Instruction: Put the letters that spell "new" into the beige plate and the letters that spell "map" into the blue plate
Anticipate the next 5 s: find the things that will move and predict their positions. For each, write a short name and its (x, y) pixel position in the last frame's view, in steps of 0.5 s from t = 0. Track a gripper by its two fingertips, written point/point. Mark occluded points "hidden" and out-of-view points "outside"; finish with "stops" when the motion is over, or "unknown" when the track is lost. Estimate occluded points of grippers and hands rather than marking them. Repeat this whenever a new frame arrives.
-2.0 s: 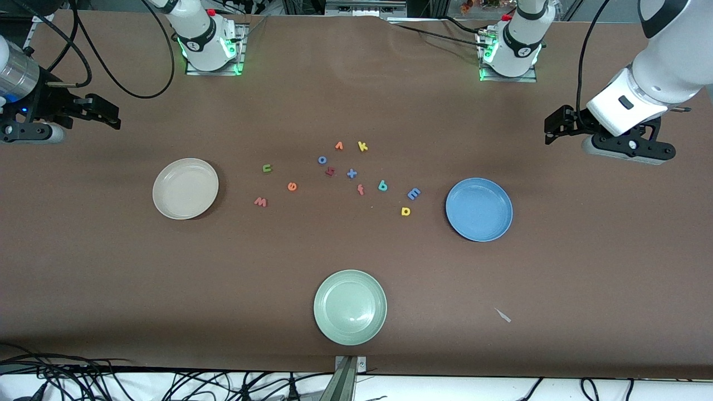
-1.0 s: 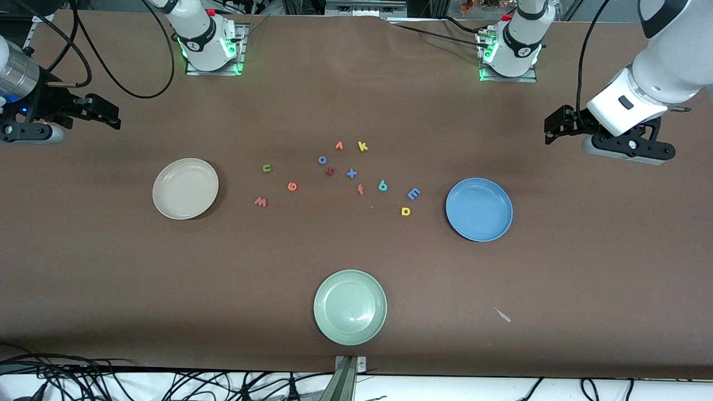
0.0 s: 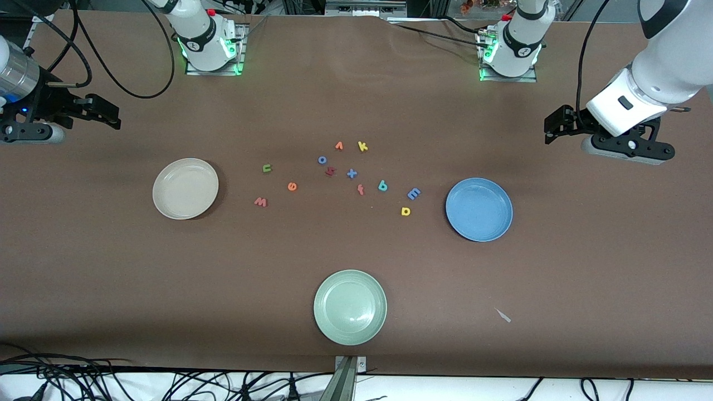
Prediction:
robot's right gripper: (74, 125)/(118, 126) (74, 125)/(118, 126) (75, 125)/(119, 125) (75, 125)/(119, 125) (75, 125)/(119, 126) (75, 125)/(119, 126) (75, 125)/(119, 126) (75, 125)/(119, 126) (76, 125)/(119, 126) (76, 125)/(119, 126) (90, 129)/(133, 128)

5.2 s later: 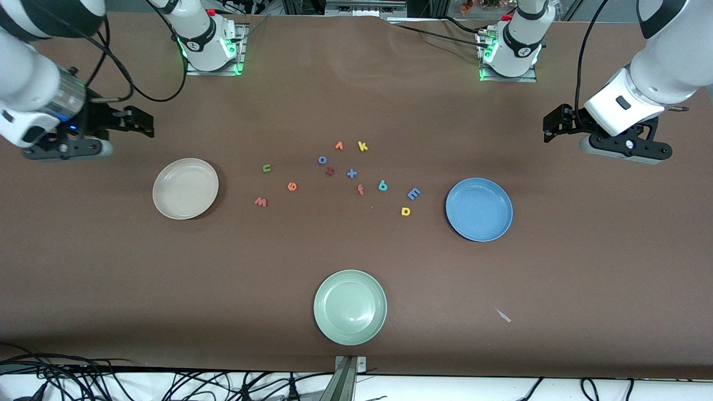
robot's left gripper: (547, 138)/(589, 146) (547, 138)/(589, 146) (547, 138)/(590, 146) (547, 138)/(590, 146) (547, 138)/(590, 146) (547, 138)/(590, 146) (547, 138)/(590, 146) (529, 149)/(568, 157) (468, 176)/(501, 188) (409, 178)/(437, 192) (402, 182)/(427, 196)
robot's right gripper: (109, 136)/(150, 133) (171, 164)/(208, 156) (205, 198)/(237, 183) (229, 207)/(256, 188) (241, 211)/(261, 189) (244, 210)/(262, 187) (246, 209)/(260, 189) (250, 210)/(261, 192) (254, 209)/(263, 194) (256, 207)/(261, 200) (240, 207)/(245, 200)

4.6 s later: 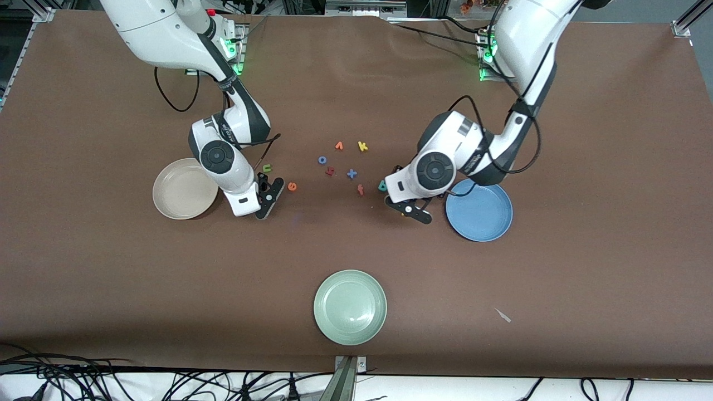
robot's left gripper: (403, 178)/(430, 191) (401, 183)/(426, 196) (403, 184)/(426, 198) (408, 188)/(421, 197) (419, 190)/(426, 194) (470, 201)/(478, 206) (480, 203)/(491, 212) (453, 201)/(479, 220) (420, 207)/(450, 216) (396, 213)/(426, 215) (389, 207)/(415, 209)
robot's right gripper: (257, 207)/(261, 200) (228, 206)/(233, 199) (194, 195)/(200, 189) (183, 190)/(198, 178) (209, 182)/(237, 170) (238, 174)/(267, 168) (246, 173)/(274, 168) (253, 172)/(278, 167) (258, 172)/(275, 169) stops

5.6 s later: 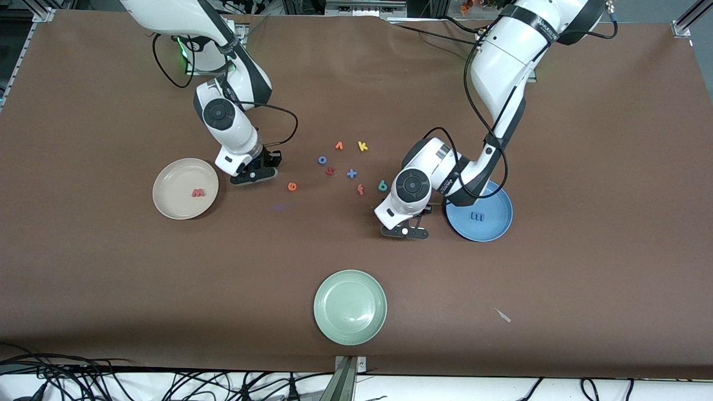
robot's left gripper: (396, 210)/(413, 212) (405, 214)/(414, 215) (451, 209)/(461, 209) (458, 206)/(474, 206) (415, 192)/(445, 193) (367, 181)/(396, 186) (371, 186)/(399, 193) (373, 182)/(398, 188) (380, 184)/(388, 187) (402, 190)/(411, 193) (464, 192)/(473, 196)
robot's right gripper: (263, 172)/(271, 171) (237, 179)/(245, 176) (196, 188)/(204, 184) (183, 191)/(204, 183) (215, 186)/(245, 181) (255, 185)/(284, 186) (272, 185)/(300, 188) (277, 187)/(302, 189) (284, 187)/(301, 189) stops

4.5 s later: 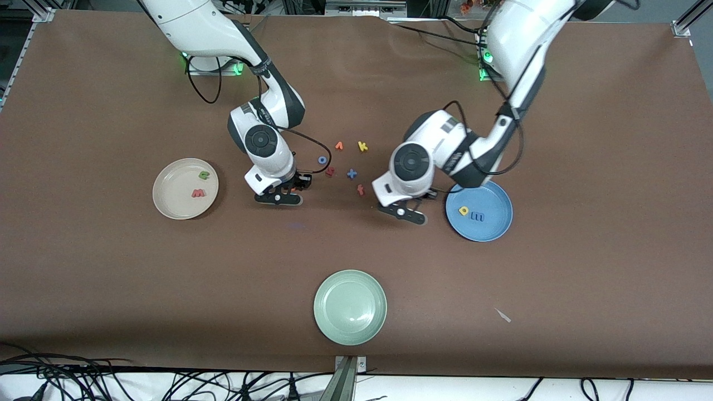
orange letter e: (292, 186) (292, 186) hidden hidden hidden (198, 186) stops
robot's left gripper: (408, 190)/(417, 193) (468, 193)/(477, 196) (475, 193)/(485, 197) (476, 189)/(505, 201) (501, 184)/(543, 194) (538, 177)/(585, 184) (558, 132)/(604, 135) (575, 144)/(620, 145) (577, 142)/(622, 142) (588, 135)/(633, 134) (589, 132)/(635, 131)
robot's right gripper: (286, 187)/(300, 188) (289, 188)/(298, 188) (285, 185)/(294, 186) (239, 185)/(248, 183) (195, 180)/(204, 178) (176, 182)/(200, 178) (161, 166)/(197, 158) (145, 152)/(184, 143) (96, 139)/(140, 131) (66, 132)/(111, 129) (66, 132)/(111, 128)

